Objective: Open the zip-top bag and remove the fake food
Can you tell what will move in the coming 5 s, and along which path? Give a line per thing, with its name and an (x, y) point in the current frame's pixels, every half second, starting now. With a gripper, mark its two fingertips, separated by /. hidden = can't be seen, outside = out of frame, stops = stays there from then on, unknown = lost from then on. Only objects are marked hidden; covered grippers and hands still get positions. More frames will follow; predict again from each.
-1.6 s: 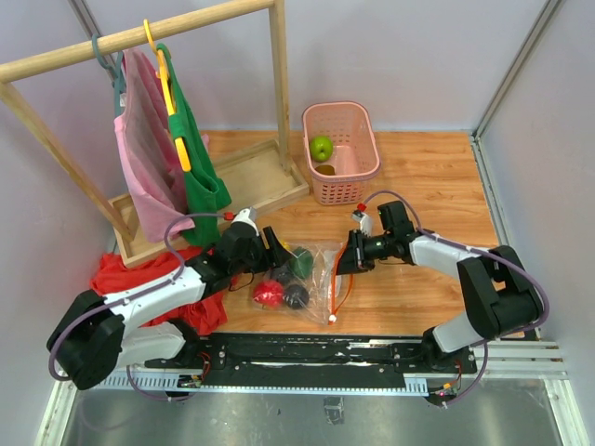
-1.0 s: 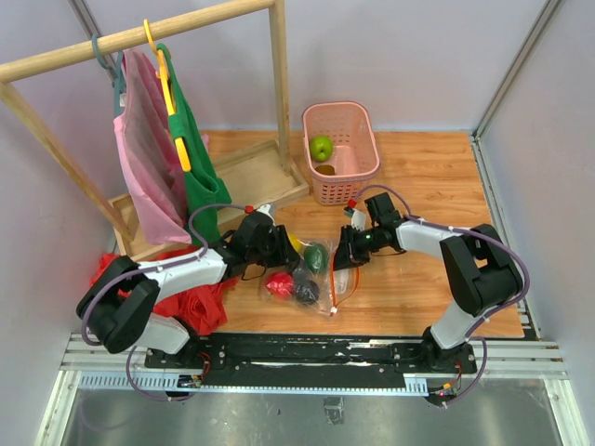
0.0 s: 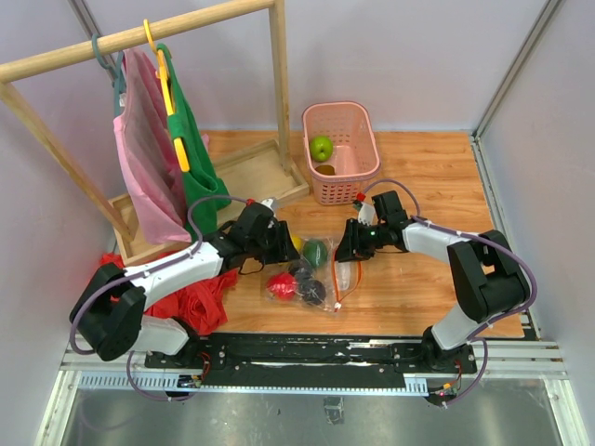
dark green fake avocado: (314, 253) (314, 253) (314, 253) (316, 257) (318, 262) (323, 266) (326, 265) (328, 268) (332, 272) (337, 269) (345, 258)
yellow fake pear: (289, 248) (288, 250) (286, 252) (286, 253) (284, 255) (284, 255) (283, 254) (282, 259) stops
robot's left gripper: (287, 258)/(299, 256) (300, 241)/(301, 241) (306, 239)/(307, 239) (306, 246)/(308, 246) (308, 252)/(310, 252) (312, 254)/(317, 254) (310, 247)/(314, 247) (311, 270)/(314, 270) (314, 278)/(317, 277) (308, 263)/(313, 262) (308, 251)/(313, 250)
robot's right gripper: (333, 258)/(338, 259) (333, 259)/(338, 260) (333, 259)/(338, 260) (331, 259)/(337, 260) (326, 257)/(335, 260) (321, 262)/(333, 263) (320, 261)/(333, 260) (318, 264)/(334, 262) (318, 274)/(334, 269) (322, 268)/(337, 261) (332, 261)/(343, 253)

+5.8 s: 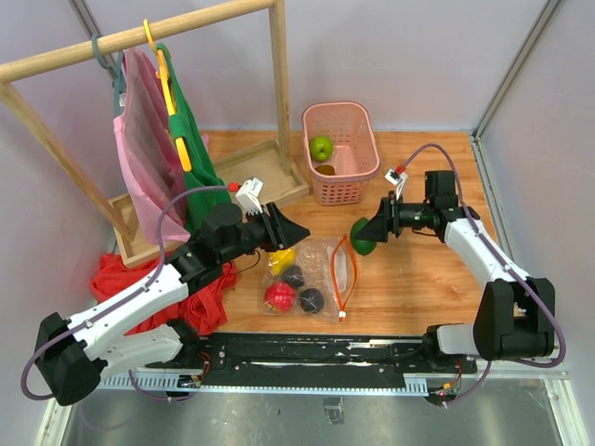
dark green fake avocado: (363, 236) (372, 202) (376, 163) (372, 157) (367, 157) (362, 157) (355, 158) (349, 159) (345, 162) stops
robot's left gripper: (300, 231)/(309, 230) (294, 233)/(303, 232) (294, 233)/(303, 232) (294, 234)/(303, 232) (294, 234)/(303, 232) (294, 235)/(303, 232) (292, 233)/(305, 229) (276, 231)/(290, 226) (272, 252)/(289, 243) (270, 268)/(288, 258) (270, 278)/(290, 269)
robot's right gripper: (356, 235)/(362, 228) (366, 201)/(371, 192) (370, 162)/(378, 153) (371, 145)/(383, 136) (357, 142)/(372, 132) (348, 143)/(369, 130) (347, 139)/(370, 121) (350, 188)/(360, 165) (359, 260)/(361, 234) (363, 276)/(354, 251) (349, 273)/(345, 266)

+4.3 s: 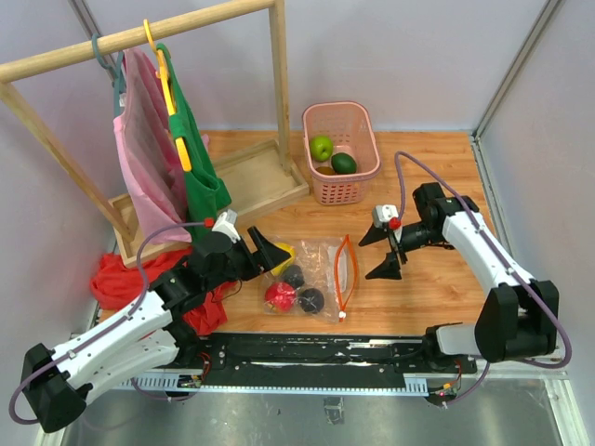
red fake apple: (279, 296) (279, 296) (280, 296) (284, 299) (288, 301) (285, 304) (284, 307) (284, 307) (284, 306) hidden hidden
robot's left gripper: (270, 262)/(288, 253) (269, 275)/(289, 266) (271, 284)/(291, 276) (273, 292)/(294, 285) (280, 291)/(295, 287) (284, 292)/(295, 289) (275, 289)/(292, 285) (284, 292)/(286, 292) (298, 315)/(300, 316) (303, 313)/(305, 315) (304, 313)/(306, 314)
robot's right gripper: (366, 276)/(359, 246) (355, 275)/(348, 258) (344, 279)/(342, 274) (333, 282)/(330, 277) (333, 294)/(323, 280) (333, 307)/(321, 293) (335, 309)/(325, 297) (333, 308)/(324, 296) (331, 309)/(321, 297) (325, 307)/(316, 293) (324, 308)/(310, 287)

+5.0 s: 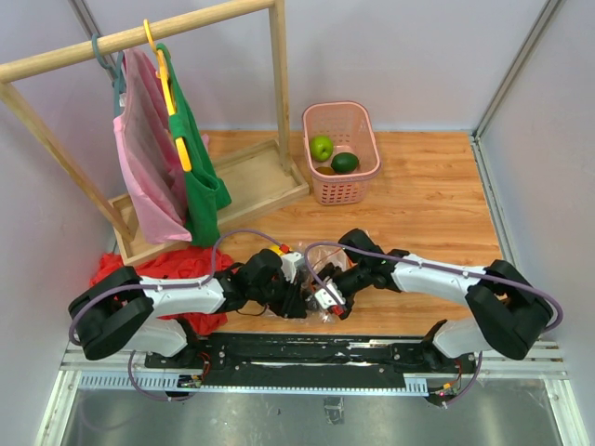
clear zip-top bag with orange zipper: (305, 282) (304, 282) (303, 281) (306, 278) (310, 275) (311, 274) (311, 274) (313, 274) (316, 273) (314, 275) (312, 277)
dark purple round fake fruit: (314, 303) (314, 302) (314, 300) (318, 297) (323, 293) stops
black wrinkled fake fruit: (298, 273) hidden hidden hidden (303, 265) (305, 265) stops
yellow fake pear: (279, 256) (279, 254) (277, 253) (281, 251) (286, 249) (289, 247) (292, 246) (298, 245) stops
robot's left gripper: (304, 313)/(306, 314) (302, 311)/(304, 313) (302, 311)/(305, 312) (298, 305)/(301, 306) (296, 298)/(301, 300) (295, 292)/(308, 297) (307, 280)/(322, 284) (319, 278)/(323, 278) (313, 280)/(313, 280) (308, 285)/(308, 285) (309, 290)/(309, 290)
robot's right gripper: (324, 308)/(310, 286) (325, 309)/(306, 281) (318, 307)/(300, 280) (315, 303)/(302, 283) (327, 298)/(315, 278) (335, 298)/(324, 278) (333, 300)/(323, 278) (331, 299)/(323, 277) (333, 296)/(323, 274) (341, 301)/(329, 276) (339, 302)/(327, 279)

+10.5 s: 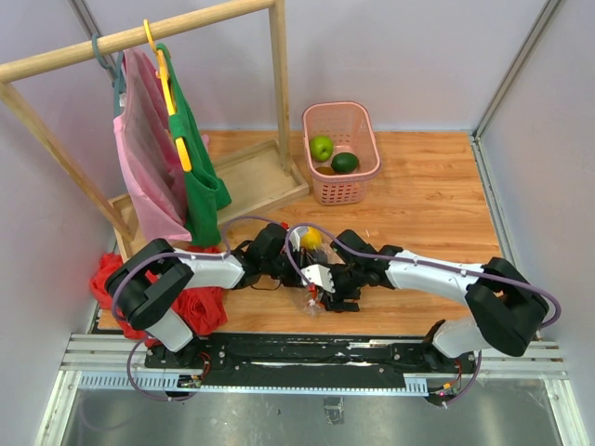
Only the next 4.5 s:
dark purple round fake fruit: (331, 295) (331, 294) (338, 285) (343, 241) (348, 178) (348, 139) (347, 148) (348, 172) stops
robot's left gripper: (320, 288)/(320, 288) (318, 287)/(318, 287) (316, 288)/(316, 288) (309, 286)/(315, 286) (298, 273)/(308, 272) (283, 261)/(297, 261) (275, 261)/(289, 258) (271, 260)/(288, 256) stops
robot's right gripper: (335, 310)/(329, 286) (335, 307)/(330, 284) (344, 296)/(337, 272) (342, 263)/(341, 237) (346, 184)/(356, 162) (341, 148)/(355, 131) (341, 144)/(364, 121) (346, 140)/(370, 116) (350, 147)/(375, 123) (357, 199)/(373, 174)

